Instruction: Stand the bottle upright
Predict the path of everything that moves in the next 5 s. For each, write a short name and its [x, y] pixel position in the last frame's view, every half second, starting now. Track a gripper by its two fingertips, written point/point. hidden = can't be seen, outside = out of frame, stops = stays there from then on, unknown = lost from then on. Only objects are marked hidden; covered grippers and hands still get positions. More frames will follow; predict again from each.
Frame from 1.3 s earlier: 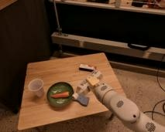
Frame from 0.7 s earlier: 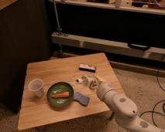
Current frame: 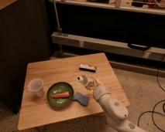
clear plastic bottle: [89, 82] [87, 82] [87, 82] [89, 79] [91, 75] [90, 77] [89, 80] [89, 82] [90, 82] [91, 82] [92, 82]
robot's right gripper: [91, 79]/[92, 78] [90, 78]/[91, 78] [90, 79]/[91, 78] [91, 78]/[92, 77] [94, 77]/[95, 77] [92, 79]/[93, 79] [92, 81]/[93, 81] [92, 83]/[93, 82] [92, 83]/[93, 83] [88, 83]/[99, 82] [85, 85]/[101, 83]

